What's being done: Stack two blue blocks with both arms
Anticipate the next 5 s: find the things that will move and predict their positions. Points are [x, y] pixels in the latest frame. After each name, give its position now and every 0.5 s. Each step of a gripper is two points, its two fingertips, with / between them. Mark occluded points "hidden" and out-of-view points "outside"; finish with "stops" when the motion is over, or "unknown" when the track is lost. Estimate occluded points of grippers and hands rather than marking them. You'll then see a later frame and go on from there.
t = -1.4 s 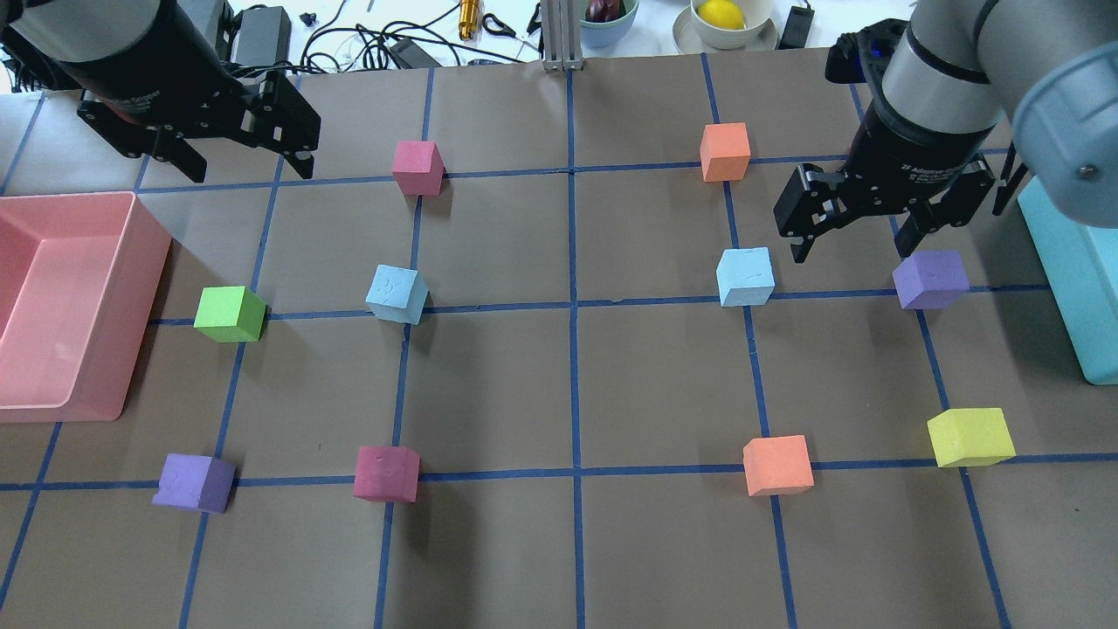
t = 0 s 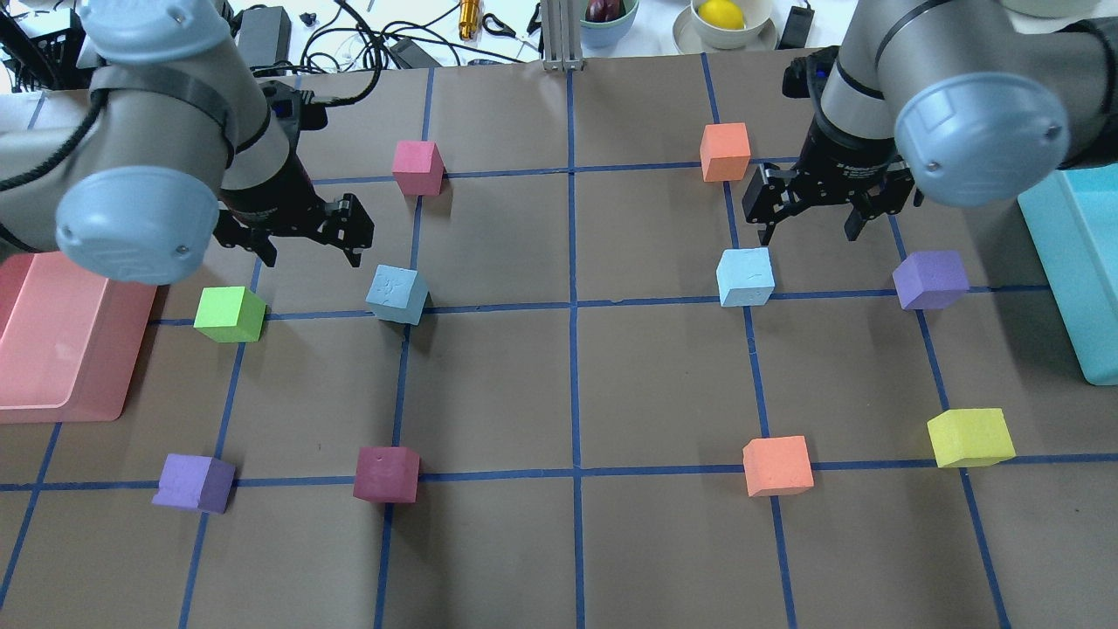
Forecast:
light blue block: [397, 294] [397, 294] [397, 294] [397, 294] [397, 294] [397, 294] [397, 288] [398, 283] [398, 278] [433, 248] [469, 215]
light blue block: [744, 276] [744, 276] [744, 276] [744, 276] [739, 260] [660, 211] [633, 215] [607, 219] [580, 223] stops
robot's left gripper: [277, 260]/[355, 261] [318, 280]/[387, 282] [353, 284]/[415, 285] [364, 296]/[424, 297] [367, 301]/[426, 302] [368, 298]/[427, 299] [372, 297]/[428, 298] [385, 297]/[418, 298] [383, 281]/[415, 283] [394, 243]/[426, 244] [439, 212]/[474, 210]
robot's right gripper: [766, 237]/[846, 233] [734, 234]/[800, 231] [725, 257]/[787, 254] [721, 268]/[779, 265] [724, 253]/[762, 252] [642, 203]/[680, 205] [574, 207]/[610, 207] [565, 220]/[600, 220] [555, 199]/[609, 199] [597, 157]/[664, 160] [699, 174]/[777, 178]

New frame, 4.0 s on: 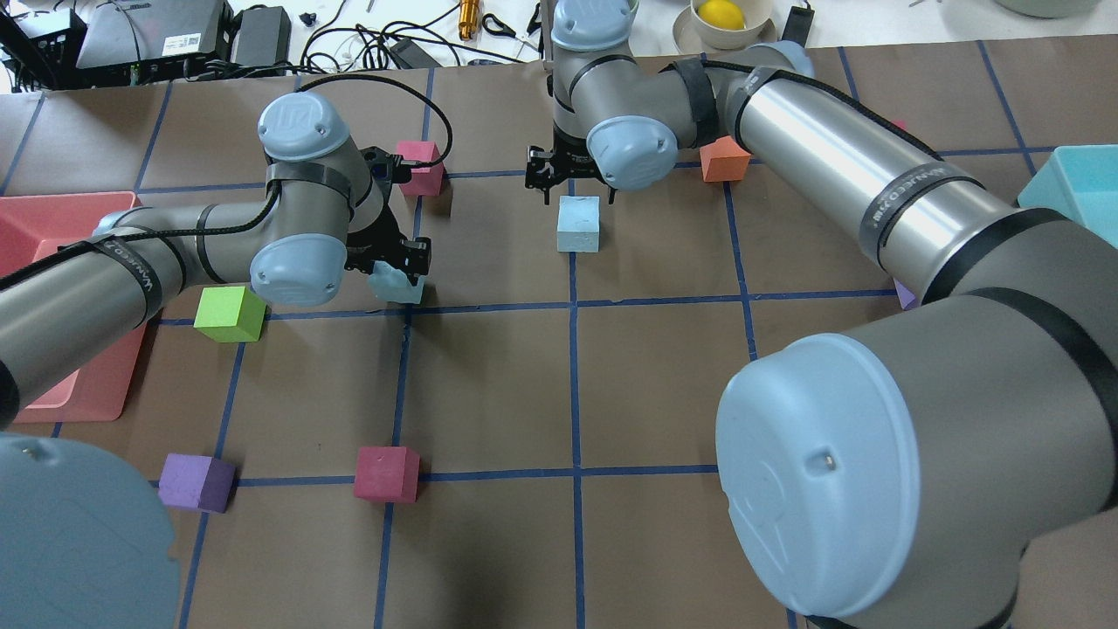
light blue block: [398, 278] [435, 246] [471, 214] [520, 187] [566, 186] [575, 196] stops
robot's left gripper: [383, 279]/[415, 281] [396, 241]/[429, 242] [442, 210]/[477, 208] [510, 187]/[544, 183] [551, 190]/[585, 185] [559, 201]/[592, 197] [558, 207]/[595, 203] [539, 193]/[601, 186] [416, 160]/[490, 157] [300, 175]/[388, 177] [263, 160]/[357, 162]
robot's right gripper: [555, 197]/[610, 197] [603, 156]/[671, 159] [703, 178]/[782, 182] [748, 215]/[835, 221] [758, 228]/[847, 228] [763, 244]/[854, 241] [764, 246]/[855, 241] [768, 246]/[858, 238] [768, 247]/[859, 239] [780, 253]/[872, 243] [780, 249]/[873, 239]

